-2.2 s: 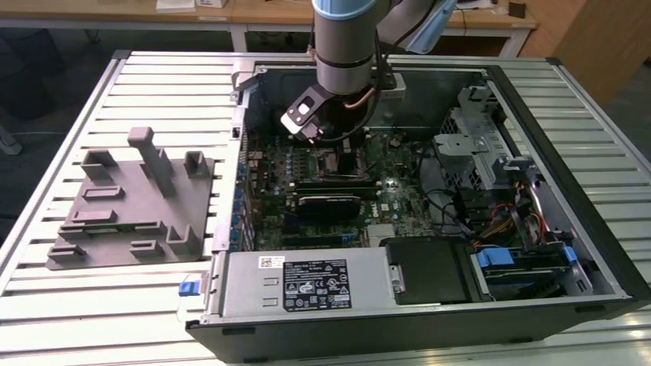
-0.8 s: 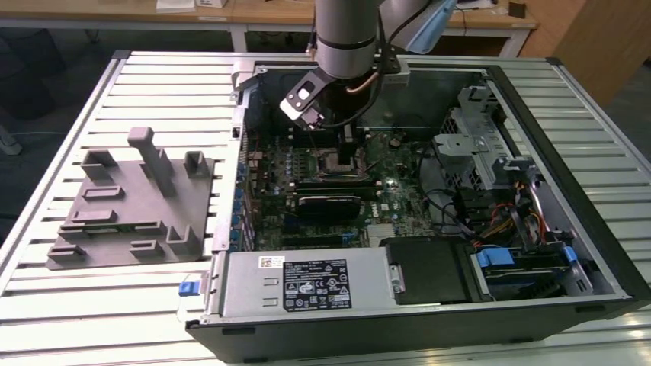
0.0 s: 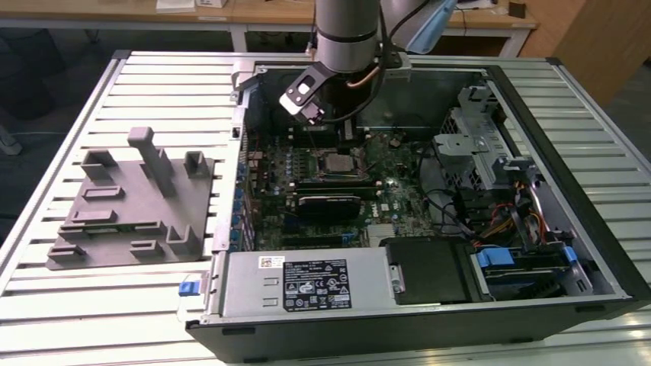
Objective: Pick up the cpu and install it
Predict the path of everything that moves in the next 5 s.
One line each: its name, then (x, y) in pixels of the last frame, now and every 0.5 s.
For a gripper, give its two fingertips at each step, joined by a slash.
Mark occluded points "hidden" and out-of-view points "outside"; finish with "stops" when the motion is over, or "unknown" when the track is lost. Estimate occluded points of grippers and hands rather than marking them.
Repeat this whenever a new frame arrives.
gripper: (343, 167)/(342, 161) (343, 163)/(343, 162) (343, 161)/(343, 160) (343, 158)/(343, 158) (344, 156)/(343, 155) (344, 153)/(344, 152) (344, 150)/(344, 149) (345, 145)/(345, 144) (345, 140)/(345, 140) (346, 143)/(346, 143) (349, 145)/(349, 144)

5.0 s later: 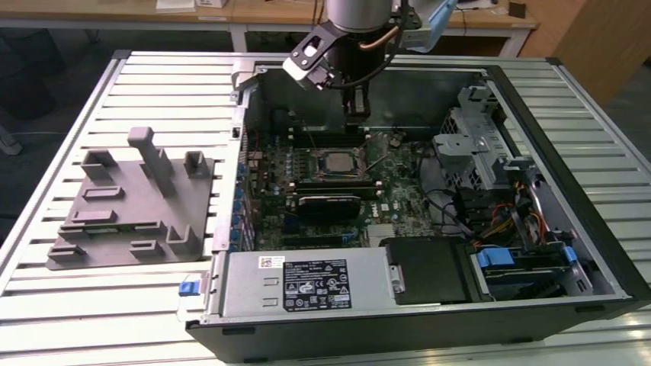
gripper: (349, 145)/(349, 144) (356, 145)/(356, 144) (363, 145)/(362, 144) (366, 145)/(366, 144) (371, 145)/(371, 144) (376, 145)/(376, 144) (379, 145)/(379, 144) (385, 145)/(385, 145) (390, 145)/(389, 145) (392, 147)/(392, 146) (394, 148)/(394, 147)

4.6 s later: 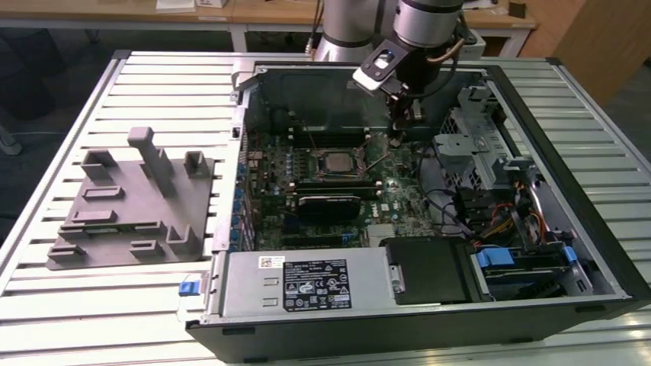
metal CPU socket retention bracket: (374, 153) (374, 153) (374, 153) (374, 153) (371, 151) (368, 150) (365, 148) (364, 148) (362, 148) (361, 148) (355, 149)
gripper: (393, 147)/(392, 146) (395, 148)/(394, 148) (395, 151)/(394, 150) (394, 153)/(394, 152) (389, 153)/(389, 153) (384, 154)/(384, 153) (380, 154)/(379, 153) (376, 154)/(376, 153) (373, 154)/(372, 154) stops

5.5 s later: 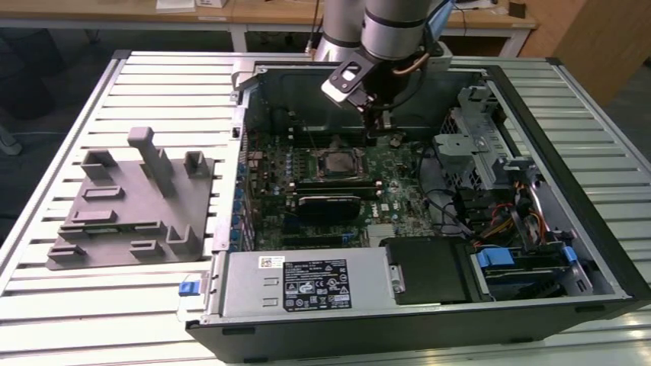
gripper: (369, 155)/(368, 154) (366, 156)/(365, 156) (358, 158)/(357, 157) (352, 160)/(352, 159) (351, 160)/(350, 159) (344, 162)/(344, 161) (337, 164)/(337, 163) (331, 166)/(331, 165) (329, 168)/(329, 167) stops

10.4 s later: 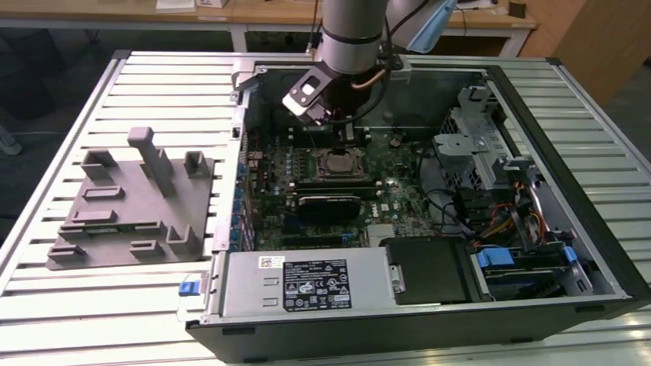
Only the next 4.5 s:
gripper: (338, 165)/(338, 164) (339, 162)/(338, 162) (339, 159)/(339, 158) (340, 152)/(339, 151) stops

